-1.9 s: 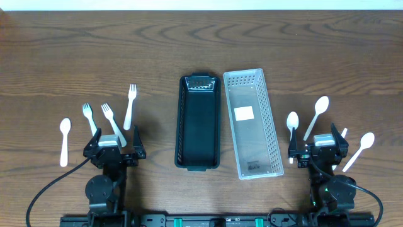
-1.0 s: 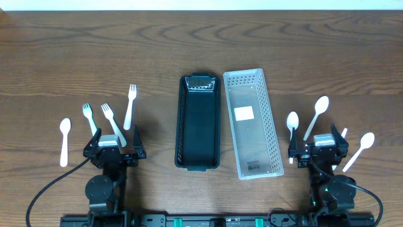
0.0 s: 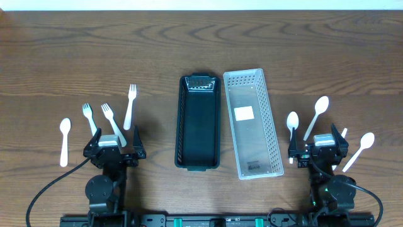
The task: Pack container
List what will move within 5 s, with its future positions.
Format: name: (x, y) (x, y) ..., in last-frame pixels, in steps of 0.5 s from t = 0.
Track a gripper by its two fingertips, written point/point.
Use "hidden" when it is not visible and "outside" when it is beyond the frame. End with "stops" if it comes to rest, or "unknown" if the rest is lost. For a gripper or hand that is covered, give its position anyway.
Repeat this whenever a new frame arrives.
robot's left gripper: (101, 128)/(135, 127) (101, 128)/(135, 127) (101, 128)/(135, 127) (101, 128)/(135, 127) (101, 128)/(135, 127) (104, 131)/(137, 128) (105, 125)/(138, 121) (109, 124)/(141, 119) stops
robot's right gripper: (295, 129)/(331, 125) (295, 129)/(331, 125) (295, 129)/(331, 125) (295, 129)/(331, 125) (294, 129)/(330, 125) (295, 126)/(328, 127) (306, 116)/(341, 121) (307, 102)/(340, 109) (312, 106)/(340, 118) (305, 111)/(331, 121) (312, 114)/(319, 117)

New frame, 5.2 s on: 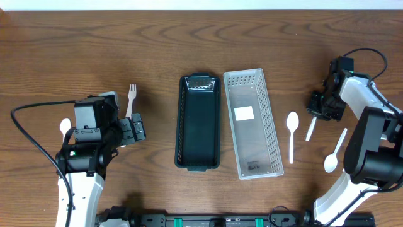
white plastic spoon: (315, 117) (305, 85) (284, 78) (251, 107) (251, 113) (250, 113) (247, 114) stops
clear perforated plastic basket: (253, 124) (253, 124) (253, 124) (253, 124) (253, 124) (251, 124) (246, 124) (242, 125) stops
robot's right gripper: (315, 115)/(316, 116) (317, 104)/(317, 104) (271, 78)/(271, 78) (249, 104)/(254, 103) (298, 81)/(305, 82) (289, 132)/(295, 133) (266, 140)/(273, 141) (293, 122)/(304, 126) (300, 119)/(314, 127) (290, 131)/(306, 138) (286, 133)/(300, 139)

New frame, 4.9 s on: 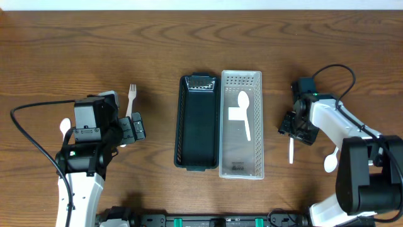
white plastic spoon: (292, 136) (291, 136) (285, 131) (260, 106) (238, 112) (237, 116) (236, 121) stops
white plastic spoon: (336, 151) (336, 151) (336, 151) (336, 151) (336, 151) (336, 151) (336, 151) (336, 151) (335, 151) (332, 150) (321, 122)
robot's right gripper: (286, 133)/(302, 140) (290, 135)/(292, 136) (291, 133)/(291, 133) (273, 81)/(273, 81) (237, 112)/(239, 112) (272, 83)/(290, 86) (350, 117)/(368, 132) (327, 141)/(343, 154) (323, 144)/(338, 156) (330, 148)/(330, 148) (320, 120)/(320, 120)

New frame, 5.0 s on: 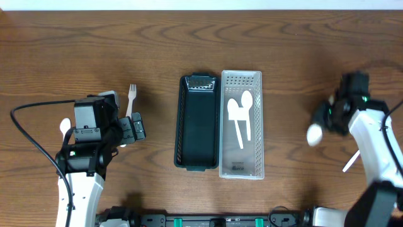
white plastic spoon: (321, 122) (254, 93) (239, 108) (240, 110) stops
white plastic spoon: (360, 151) (360, 151) (360, 151) (360, 151) (360, 151) (360, 151) (360, 151) (360, 151) (359, 151) (358, 150) (350, 142)
robot's right gripper: (320, 120)/(320, 120) (253, 93)/(253, 93) (237, 107)/(248, 108) (323, 70)/(342, 79) (366, 124)/(384, 142) (355, 136)/(371, 153) (351, 139)/(366, 155) (349, 142)/(364, 158) (349, 142)/(364, 158) (356, 147)/(360, 151) (352, 147)/(352, 147)

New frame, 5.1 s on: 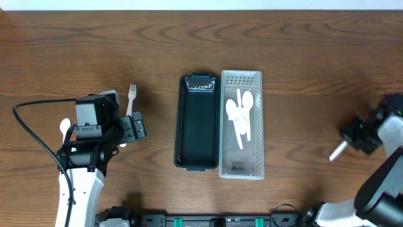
white plastic spoon: (348, 140) (285, 65) (252, 91) (239, 103) (238, 106) stops
white plastic fork: (130, 107) (130, 107) (130, 107) (130, 107) (130, 107) (130, 107) (130, 107) (130, 107) (129, 107) (134, 107) (162, 107)
robot's left gripper: (110, 124)/(141, 119) (110, 124)/(141, 119) (110, 124)/(141, 119) (109, 126)/(141, 121) (97, 78)/(132, 74) (117, 97)/(145, 97) (115, 103)/(142, 102) (119, 107)/(139, 106) (125, 108)/(133, 108) (127, 107)/(131, 107) (129, 87)/(132, 87)
robot's right gripper: (348, 139)/(348, 139) (282, 65)/(282, 65) (240, 95)/(241, 95) (242, 83)/(254, 83) (319, 65)/(339, 71) (313, 80)/(332, 85) stops

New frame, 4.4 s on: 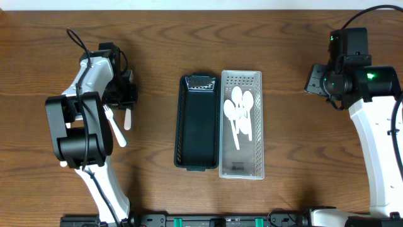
white plastic fork: (128, 107) (156, 107) (184, 107) (198, 112) (195, 120) stops
robot's left gripper: (127, 108)/(131, 108) (126, 95)/(129, 95) (187, 82)/(190, 83) (196, 111)/(206, 114) (161, 82)/(189, 88) (72, 96)/(103, 82) (93, 116)/(119, 103) (101, 126)/(126, 114) (109, 126)/(121, 120) (114, 124)/(116, 123) (115, 106)/(117, 105)

